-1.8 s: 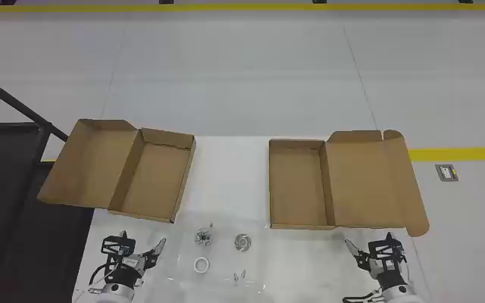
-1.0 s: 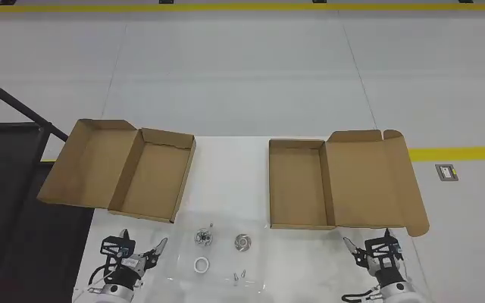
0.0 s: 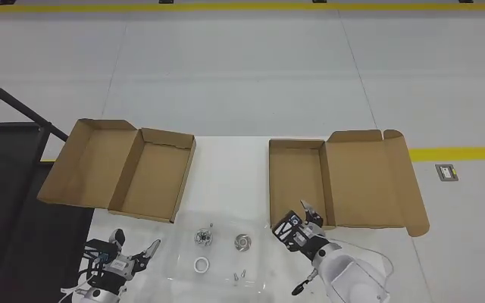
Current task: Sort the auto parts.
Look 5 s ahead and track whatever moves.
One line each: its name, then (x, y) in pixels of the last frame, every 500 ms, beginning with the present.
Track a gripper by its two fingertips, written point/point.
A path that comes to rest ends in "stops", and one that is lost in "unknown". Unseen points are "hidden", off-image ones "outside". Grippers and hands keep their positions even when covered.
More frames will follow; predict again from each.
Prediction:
round metal flange: (242, 242) (242, 242) (242, 242) (242, 242) (242, 242) (242, 242) (239, 243) (225, 247) (239, 226) (270, 184) (292, 171)
robot's right gripper: (274, 232)/(309, 199) (231, 282)/(244, 225) (232, 280)/(243, 225) (231, 270)/(240, 222) (238, 252)/(243, 230) (240, 255)/(245, 227) (241, 242)/(242, 236) (226, 250)/(227, 243) (230, 252)/(231, 245) (282, 170)/(286, 166) (294, 172)/(297, 169)

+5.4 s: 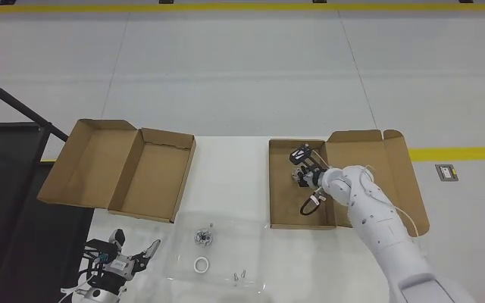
robot's right gripper: (294, 178)/(306, 169) (277, 183)/(302, 158) (240, 242)/(258, 194) (231, 266)/(244, 214) (226, 285)/(239, 233) (228, 280)/(239, 240) (230, 283)/(237, 260) (232, 283)/(237, 265) (233, 283)/(237, 269) (233, 282)/(235, 273) (235, 277)/(236, 275)

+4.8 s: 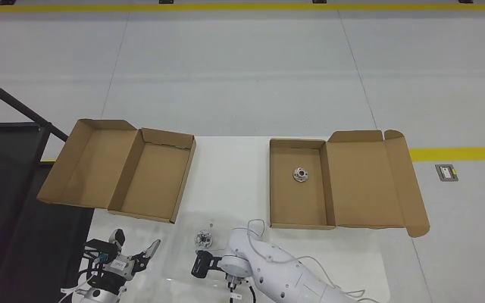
robot's right gripper: (234, 280)/(235, 277) (235, 271)/(235, 270) (237, 286)/(241, 269) (239, 275)/(240, 272) (223, 255)/(223, 254) (224, 240)/(224, 239) (288, 200)/(288, 200) (306, 195)/(307, 195) (304, 195)/(306, 194) (290, 197)/(306, 191) (243, 249)/(259, 214)

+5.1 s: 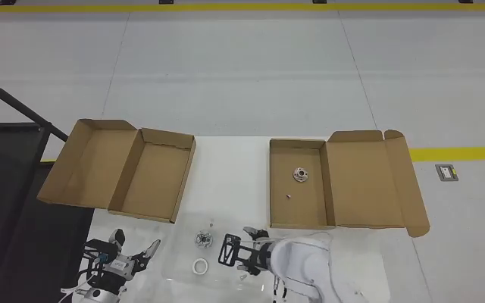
small metal bolt: (288, 196) (280, 191) (277, 196) (288, 192) (289, 186) (282, 183) (275, 186) (277, 194) (281, 198) (282, 197) (277, 196)
small metal bolt: (243, 276) hidden hidden hidden hidden hidden hidden hidden hidden hidden (233, 237)
robot's right gripper: (240, 269)/(253, 224) (239, 283)/(248, 232) (244, 286)/(245, 236) (245, 289)/(242, 241) (247, 288)/(243, 250) (249, 285)/(245, 258) (249, 287)/(244, 260) (247, 284)/(243, 262) (246, 281)/(244, 266) (239, 265)/(239, 265) (228, 239)/(228, 238)

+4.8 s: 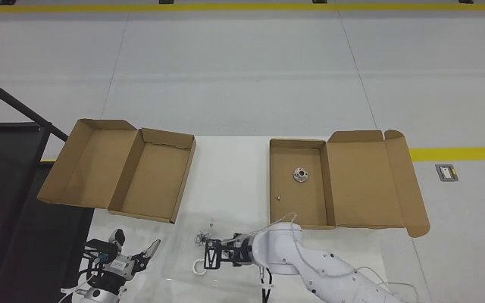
small metal bolt: hidden (232, 233) (234, 219) (247, 219) hidden hidden hidden (296, 191) (294, 194) (291, 199) (294, 204)
robot's left gripper: (114, 231)/(159, 241) (114, 231)/(159, 241) (114, 231)/(159, 241) (114, 231)/(159, 241) (114, 231)/(159, 241) (114, 231)/(159, 241) (116, 229)/(161, 241) (158, 227)/(198, 259) (158, 227)/(199, 257) (178, 234)/(213, 264) (188, 226)/(223, 251)
robot's right gripper: (225, 247)/(225, 247) (234, 235)/(234, 234) (233, 211)/(233, 210) (253, 202)/(253, 201) (302, 186)/(303, 186) (300, 197)/(308, 192) (290, 194)/(304, 183) (270, 225)/(303, 181) (273, 239)/(311, 193) stops

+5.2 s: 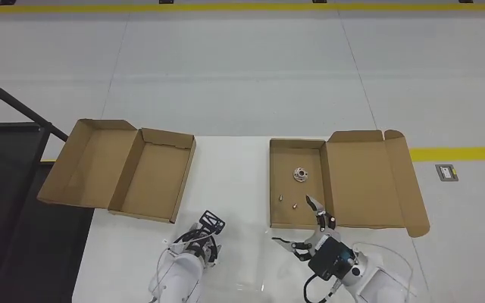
cylindrical metal gear assembly: (203, 239) (199, 232) (190, 214) (161, 194) (150, 176) (153, 163) (164, 165) stops
robot's left gripper: (189, 225)/(223, 248) (201, 230)/(216, 240) (178, 205)/(197, 214) (153, 186)/(174, 193) (137, 172)/(158, 174) (141, 158)/(159, 158) (153, 161)/(170, 162) (151, 159)/(176, 161) (140, 149)/(184, 151) (163, 180)/(204, 210) (177, 205)/(202, 251)

